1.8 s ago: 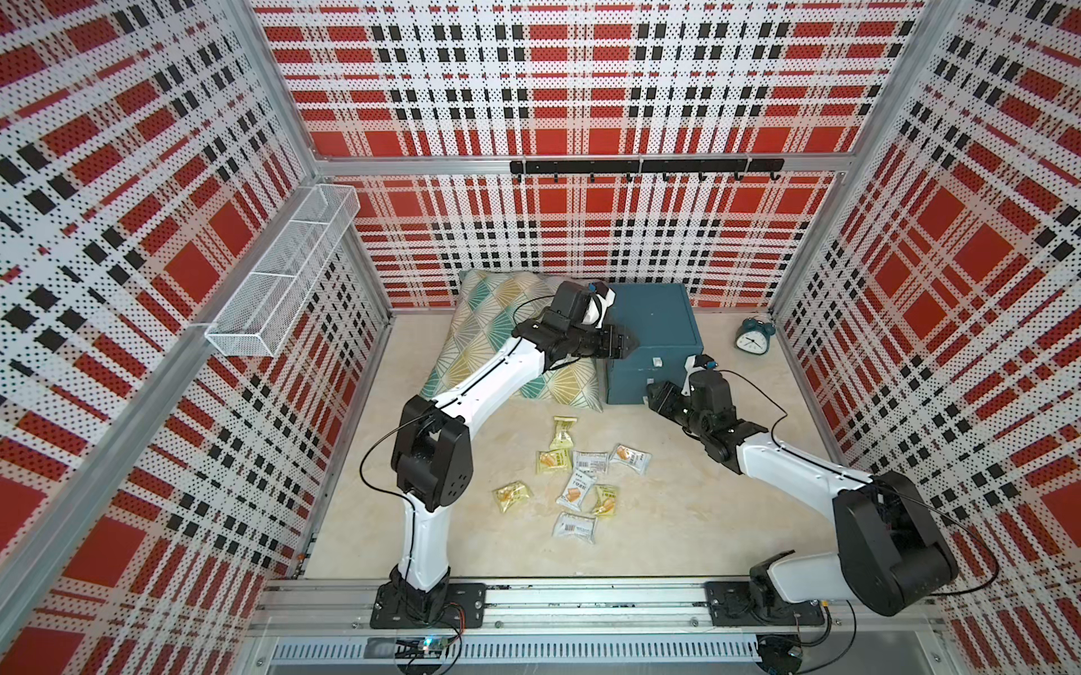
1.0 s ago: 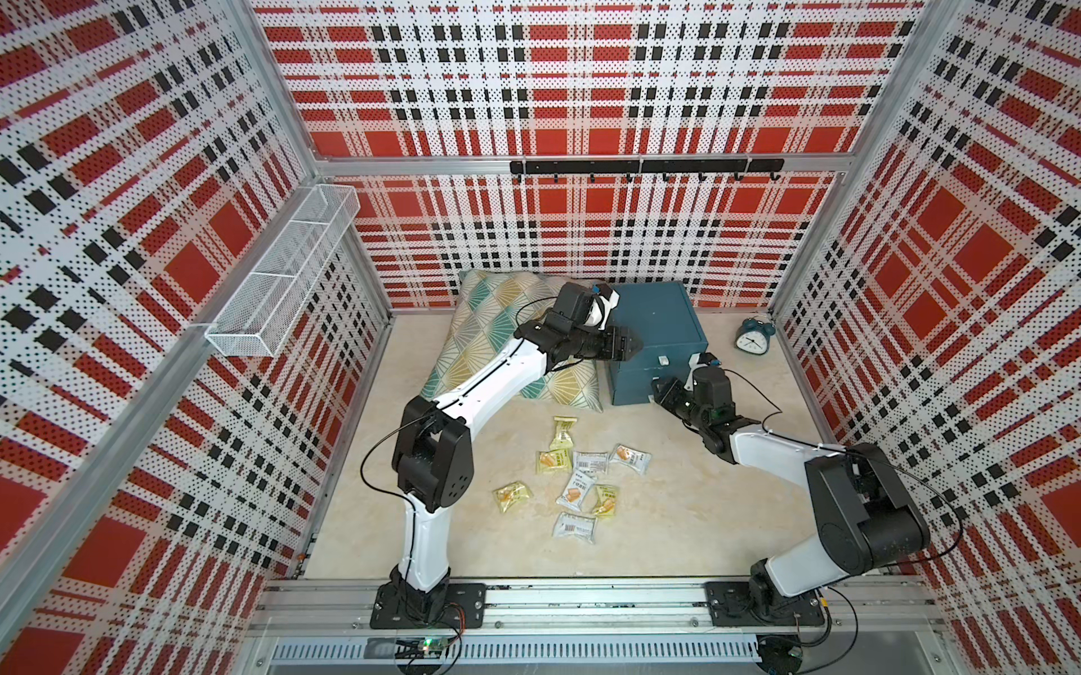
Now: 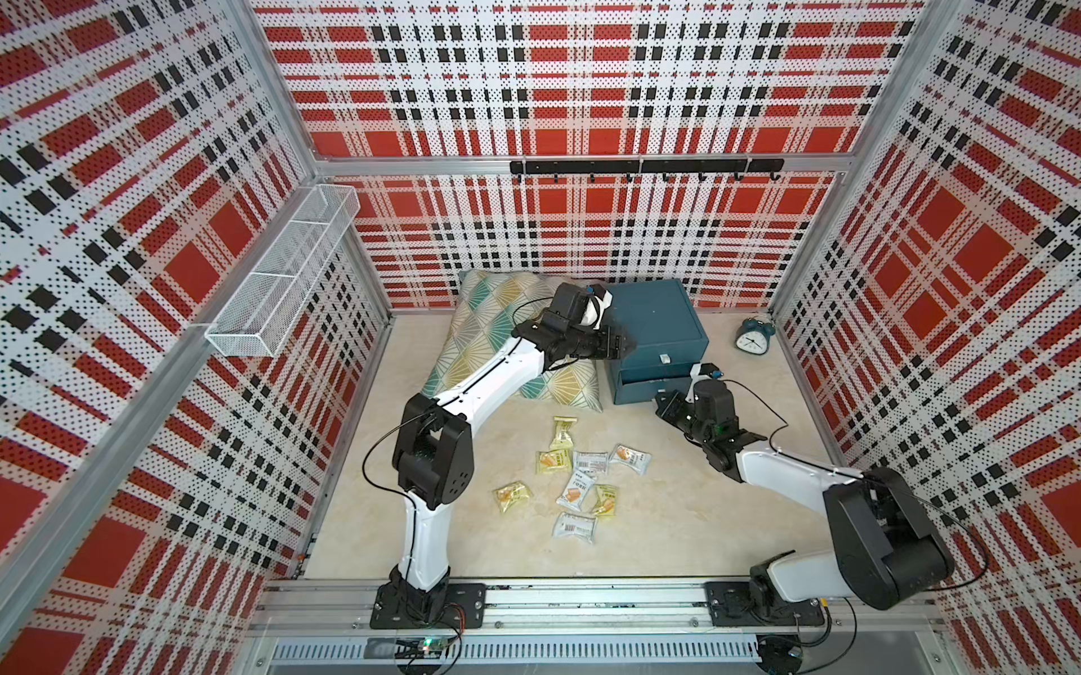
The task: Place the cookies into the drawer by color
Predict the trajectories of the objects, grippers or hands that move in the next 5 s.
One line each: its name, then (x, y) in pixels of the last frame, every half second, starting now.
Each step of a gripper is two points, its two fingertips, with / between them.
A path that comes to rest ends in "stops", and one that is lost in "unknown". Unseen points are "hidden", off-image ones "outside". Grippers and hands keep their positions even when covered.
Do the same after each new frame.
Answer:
teal middle drawer: (657, 363) (661, 379) (665, 391) stops
robot's left gripper: (610, 346)/(637, 346) (609, 345)/(636, 345) (606, 335)/(643, 337) (596, 377)/(638, 393) (565, 460)/(603, 475) (543, 475)/(578, 479) (547, 490)/(576, 491) (560, 500)/(584, 503) (568, 498)/(583, 501) (557, 490)/(580, 493) (550, 487)/(578, 490)
robot's right gripper: (656, 396)/(658, 397) (667, 421)/(670, 423) (657, 413)/(688, 426) (659, 432)/(687, 436) (650, 468)/(674, 466) (633, 492)/(651, 488) (619, 504)/(634, 500) (606, 497)/(616, 495) (602, 494)/(604, 494) (602, 487)/(613, 485) (593, 499)/(601, 497)

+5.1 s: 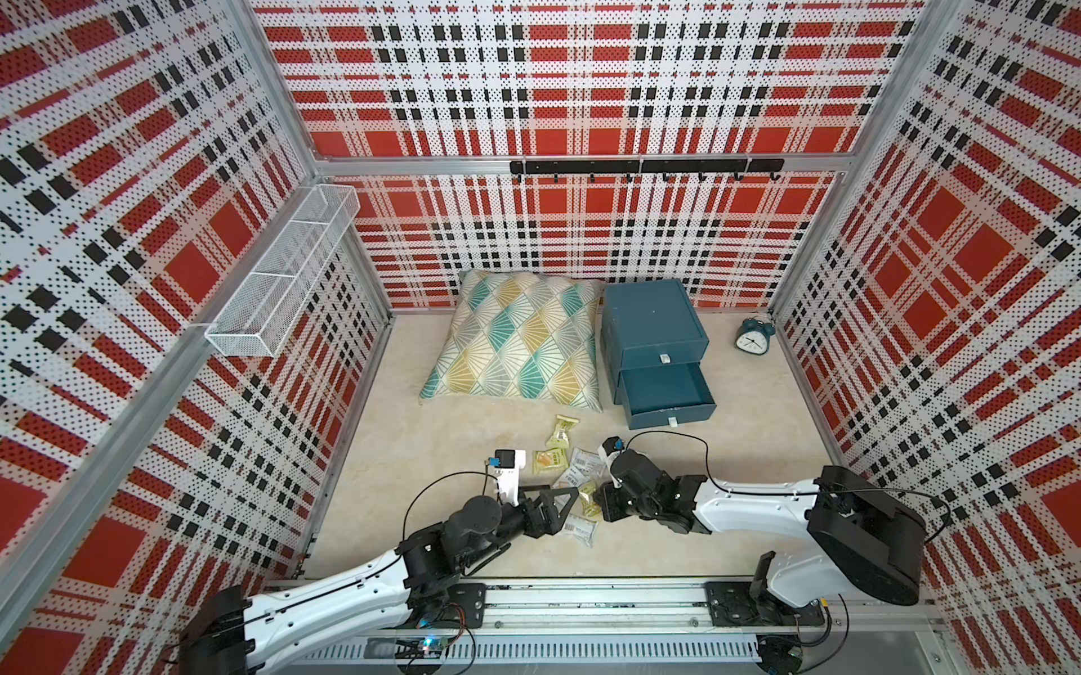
yellow cookie packet: (591, 498) (604, 465) (644, 418) (672, 386) hidden (671, 397) stops
yellow cookie packet: (562, 430) (562, 430) (562, 430) (562, 430) (562, 430) (562, 430) hidden hidden hidden (601, 410) (644, 390)
robot's left gripper: (549, 488)/(577, 492) (556, 483)/(582, 488) (572, 460)/(603, 472) (567, 458)/(602, 468) (550, 454)/(580, 455) (549, 450)/(575, 450) (550, 434)/(572, 436) (552, 433)/(563, 435) (563, 428)/(567, 429) (594, 420)/(598, 421) (636, 400)/(640, 401)
robot's right gripper: (594, 498)/(598, 496) (609, 481)/(611, 480) (656, 412)/(659, 412) (679, 387)/(682, 388) (661, 385)/(686, 385) (636, 439)/(661, 432) (631, 469)/(653, 462) (633, 469)/(655, 462) (636, 465)/(659, 459) (648, 444)/(684, 440) (673, 432)/(712, 436)

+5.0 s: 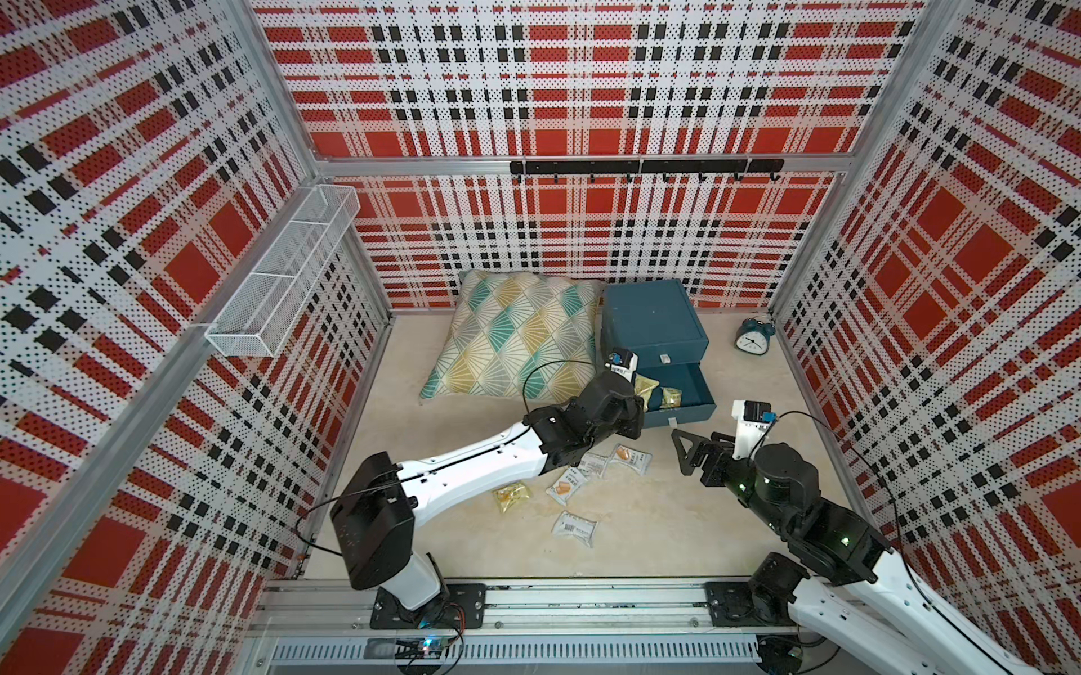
robot's left gripper: (636, 400)/(640, 401) (634, 391)/(655, 396) (602, 396)/(638, 404) (558, 415)/(599, 422) (524, 447)/(561, 448) (516, 445)/(552, 444) (512, 449)/(548, 447) (510, 450)/(546, 446) (513, 453)/(547, 451) (512, 468)/(543, 464) (489, 473)/(529, 467)
robot's right gripper: (673, 432)/(712, 436) (675, 435)/(712, 439) (661, 440)/(698, 443) (634, 454)/(660, 447) (598, 468)/(623, 458) (563, 456)/(589, 444) (538, 453)/(563, 437) (529, 471)/(553, 452) (538, 486)/(561, 466) (541, 481)/(565, 462) (548, 473)/(562, 463)

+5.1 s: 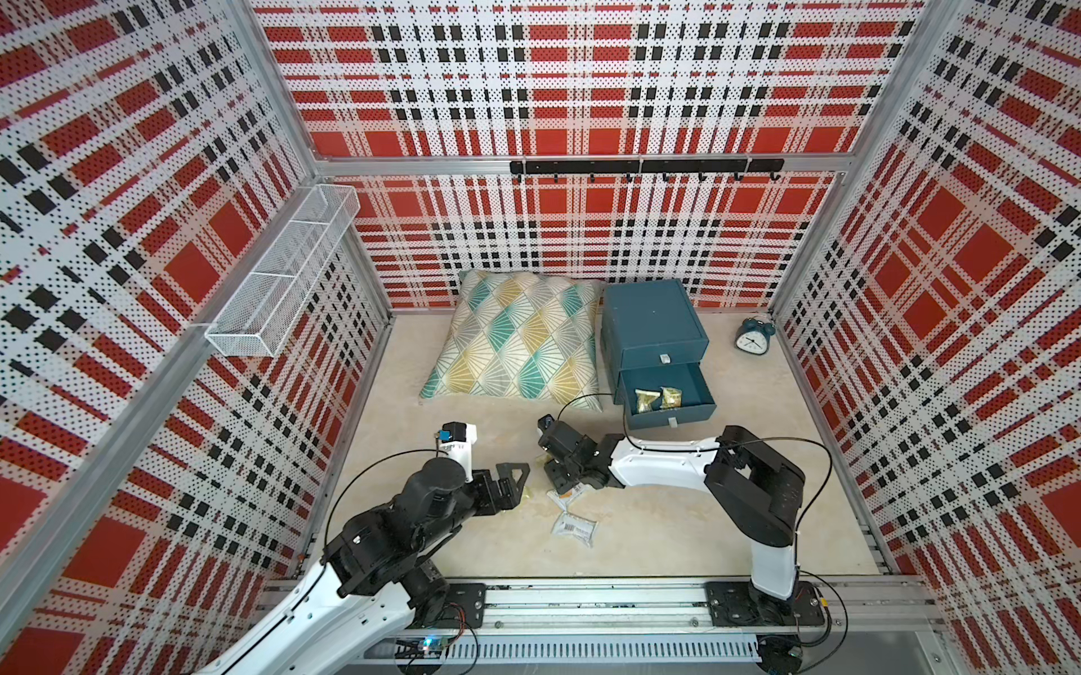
yellow cookie packet: (551, 461) (586, 427) (631, 392) (676, 380) hidden (684, 397) stops
robot's left gripper: (490, 474)/(529, 468) (501, 468)/(539, 463) (545, 470)/(584, 472) (585, 454)/(624, 459) (588, 446)/(626, 451) (558, 459)/(594, 458) (528, 471)/(564, 461) (500, 488)/(533, 472) (527, 505)/(560, 493) (517, 494)/(536, 487) (522, 489)/(524, 488)
robot's right gripper: (551, 471)/(565, 462) (571, 439)/(586, 433) (628, 402)/(644, 399) (671, 389)/(688, 390) (663, 391)/(694, 394) (642, 430)/(670, 424) (614, 495)/(634, 474) (602, 506)/(624, 483) (603, 504)/(626, 481) stops

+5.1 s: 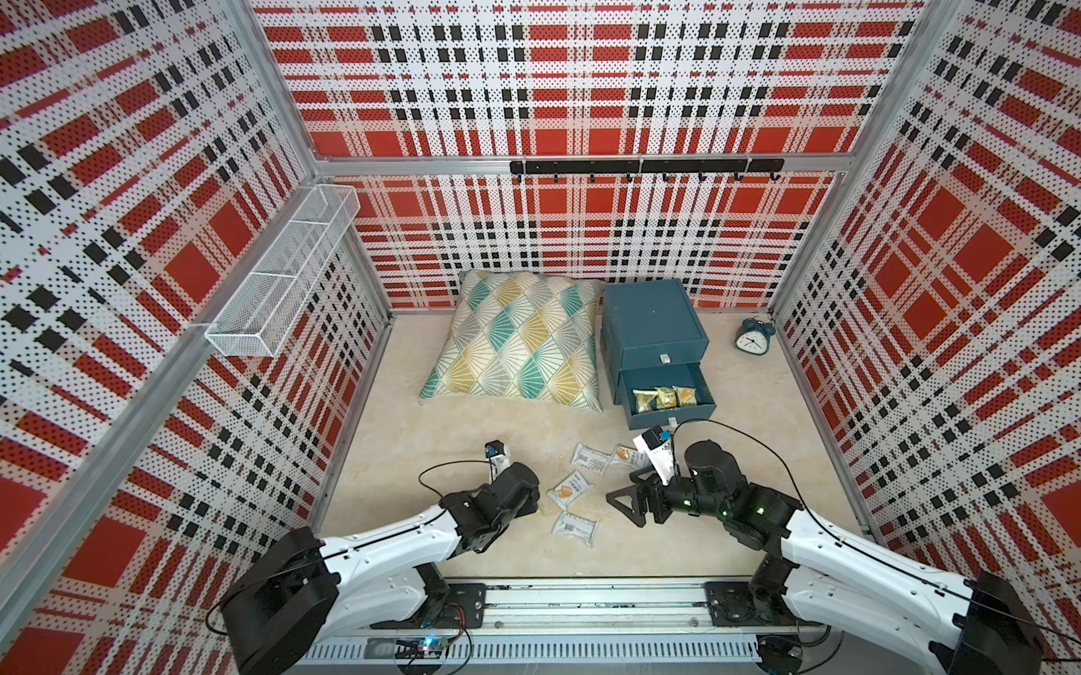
teal middle drawer: (665, 391) (665, 391) (665, 391) (665, 391) (665, 391) (665, 391) (665, 391) (664, 389) (659, 375) (653, 356) (652, 353)
yellow cookie packet: (665, 397) (665, 397) (665, 397) (665, 397) (665, 397) (665, 397) (665, 397) (665, 395) (660, 382) (655, 368) hidden
yellow cookie packet: (645, 400) (645, 400) (645, 400) (645, 400) (645, 400) (645, 400) (645, 400) (645, 398) (641, 385) (638, 371) hidden
yellow cookie packet: (684, 397) (684, 397) (684, 397) (684, 397) (684, 397) (684, 397) (684, 397) (683, 395) (679, 381) (674, 366) hidden
yellow cookie packet: hidden hidden (616, 410) (633, 398) (635, 389) (633, 384) (632, 383) (631, 382) (630, 376) (628, 371) hidden
robot's left gripper: (522, 488)/(524, 488) (546, 459)/(547, 458) (598, 406)/(599, 406) (643, 379)/(644, 379) (631, 374)/(657, 372) (604, 337)/(647, 335) (604, 312)/(637, 309) (609, 337)/(635, 334) stops
robot's right gripper: (607, 499)/(630, 479) (616, 470)/(649, 456) (646, 439)/(689, 442) (662, 438)/(706, 444) (660, 444)/(704, 447) (660, 443)/(701, 442) (680, 430)/(700, 434) (677, 426)/(689, 431) (666, 398)/(676, 403) (656, 373)/(664, 381) (664, 384)/(675, 395)

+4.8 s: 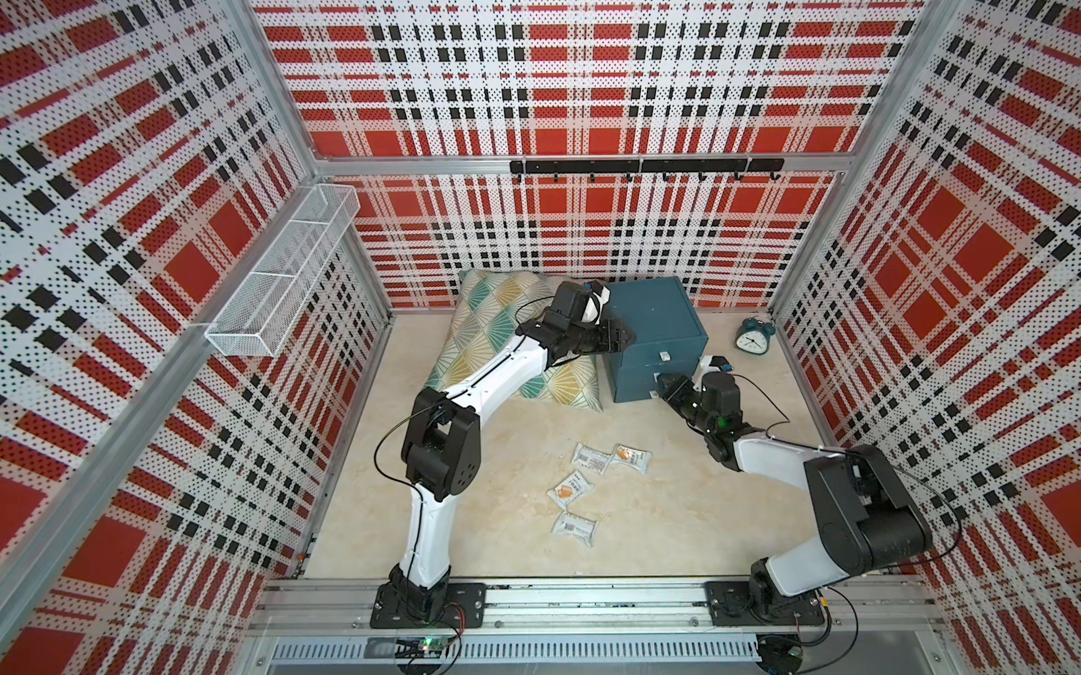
teal bottom drawer: (650, 373) (650, 373) (650, 373) (650, 376) (655, 391) (662, 412) stops
robot's left gripper: (612, 341)/(636, 339) (605, 345)/(638, 341) (604, 345)/(638, 341) (604, 345)/(637, 341) (604, 345)/(637, 341) (602, 345)/(636, 341) (601, 333)/(637, 331) (619, 360)/(660, 364) (582, 440)/(624, 446) (571, 479)/(604, 482) (546, 488)/(584, 491)
robot's right gripper: (660, 376)/(669, 385) (660, 393)/(670, 404) (652, 391)/(658, 399) (655, 392)/(656, 394) (662, 417)/(664, 418) (672, 441)/(681, 449) (678, 424)/(706, 440) (690, 438)/(722, 447) (668, 466)/(695, 465) (656, 485)/(676, 481) (641, 503)/(661, 495)

